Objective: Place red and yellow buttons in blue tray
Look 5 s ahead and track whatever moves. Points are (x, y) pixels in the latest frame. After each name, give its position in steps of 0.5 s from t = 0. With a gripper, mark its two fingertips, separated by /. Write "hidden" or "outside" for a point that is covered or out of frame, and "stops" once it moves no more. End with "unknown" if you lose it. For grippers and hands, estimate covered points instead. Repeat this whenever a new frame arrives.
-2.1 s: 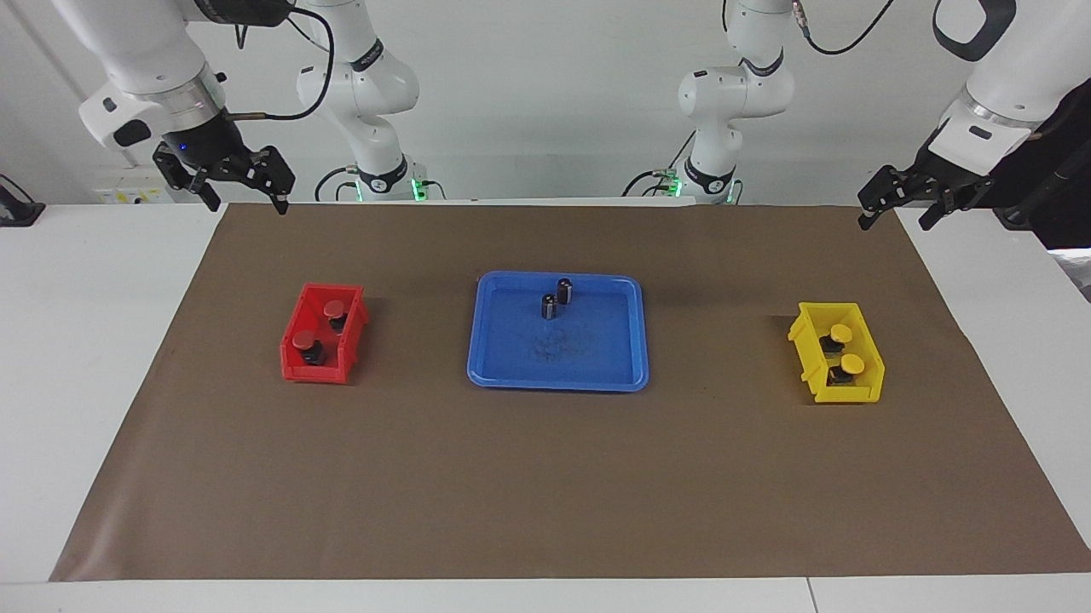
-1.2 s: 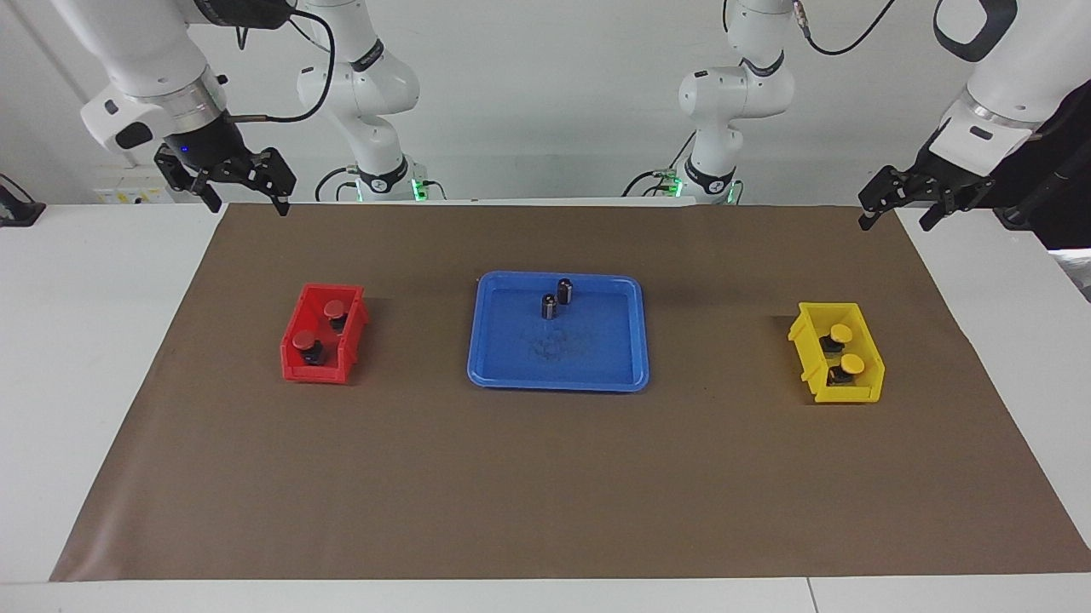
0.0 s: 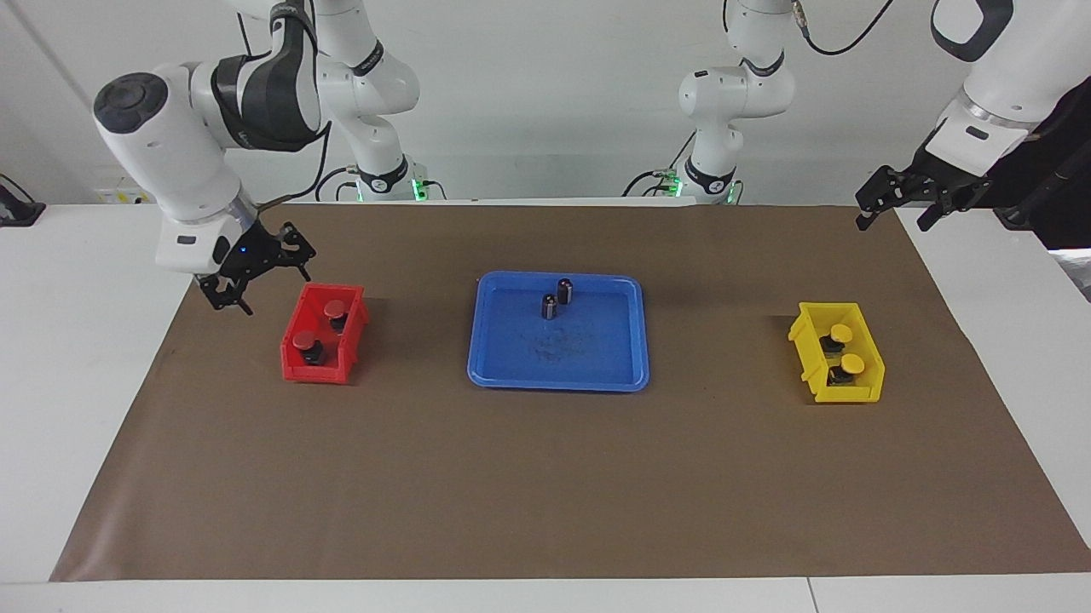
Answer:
red push button: (309, 347) (309, 347) (309, 347) (309, 347) (310, 346) (310, 336) (309, 322) (422, 318) (511, 322) (547, 331) (544, 342)
robot's left gripper: (866, 225)/(922, 225) (854, 225)/(911, 227) (856, 225)/(914, 227) (854, 226)/(910, 227) (853, 224)/(910, 225) (853, 224)/(910, 225) (860, 264)/(917, 265) (857, 315)/(907, 316) (830, 335)/(872, 335) (824, 333)/(864, 333) (821, 335)/(856, 335)
robot's right gripper: (249, 315)/(301, 284) (277, 349)/(317, 314) (289, 347)/(322, 316) (289, 352)/(317, 324) (295, 350)/(316, 328) (297, 343)/(313, 327) (293, 324)/(312, 308) (416, 315)/(439, 305) (498, 318)/(521, 314) (533, 330)/(555, 329) (531, 339)/(555, 337)

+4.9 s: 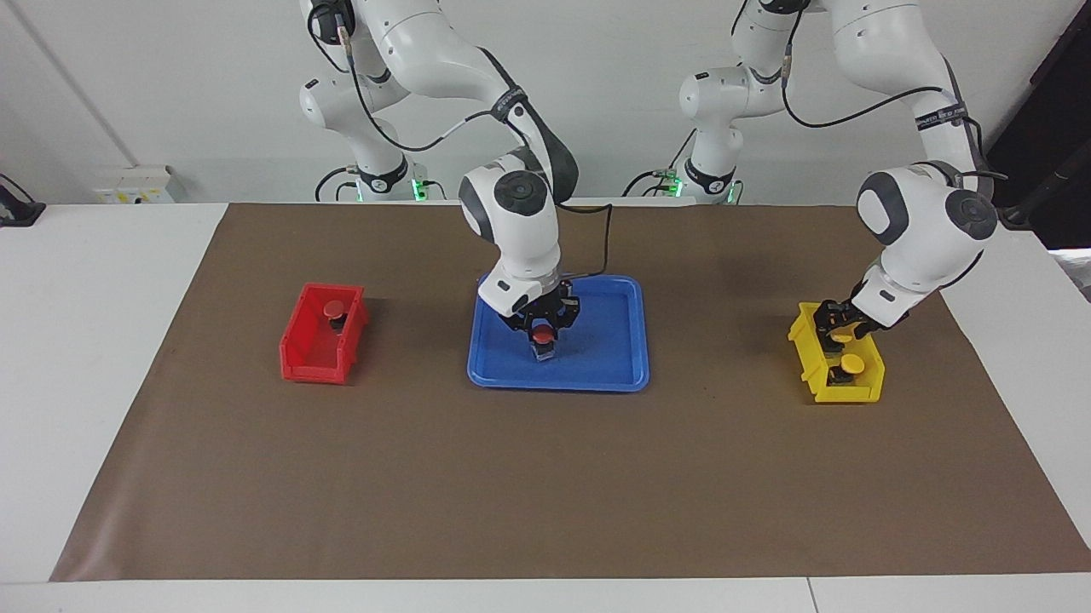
yellow push button: (835, 339) (834, 340) (762, 324) (668, 324) (599, 342) (587, 344) stops
robot's left gripper: (822, 335)/(857, 336) (832, 333)/(852, 333) (803, 308)/(826, 307) (638, 319)/(660, 322) (581, 337)/(601, 340) (570, 336)/(605, 341) (628, 300)/(681, 305) (798, 261)/(854, 276) (844, 283)/(902, 293) (835, 325)/(882, 317) (847, 348)/(886, 340)
robot's right gripper: (532, 339)/(553, 338) (486, 339)/(526, 335) (319, 314)/(360, 291) (297, 299)/(333, 297) (309, 310)/(339, 312) (312, 314)/(340, 313) (317, 316)/(344, 315) (316, 316)/(343, 314) (321, 317)/(342, 316) (299, 301)/(322, 299) (328, 303)/(354, 301)

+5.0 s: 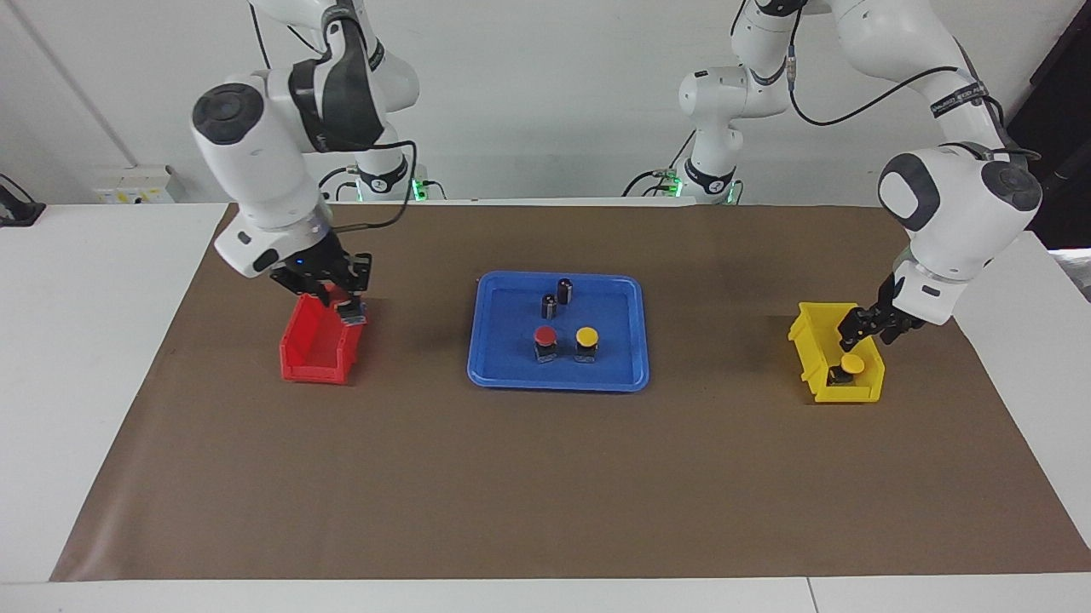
red push button: (346, 305) (471, 334) (488, 340) (498, 337) stops
yellow push button: (847, 370) (847, 370) (847, 370) (847, 370) (826, 355) (723, 346) (638, 342) (628, 341) stops
robot's left gripper: (848, 348)/(886, 341) (844, 361)/(875, 355) (841, 367)/(871, 361) (841, 372)/(860, 368) (843, 344)/(865, 340) (664, 342)/(686, 340) (624, 339)/(645, 339) (618, 339)/(638, 339) (608, 335)/(652, 335) (665, 318)/(715, 318) (772, 281)/(828, 288)
robot's right gripper: (329, 303)/(355, 301) (458, 335)/(481, 336) (477, 342)/(498, 342) (485, 337)/(506, 337) (460, 334)/(509, 333) (322, 284)/(378, 292) (224, 230)/(284, 239) (186, 225)/(245, 233) stops

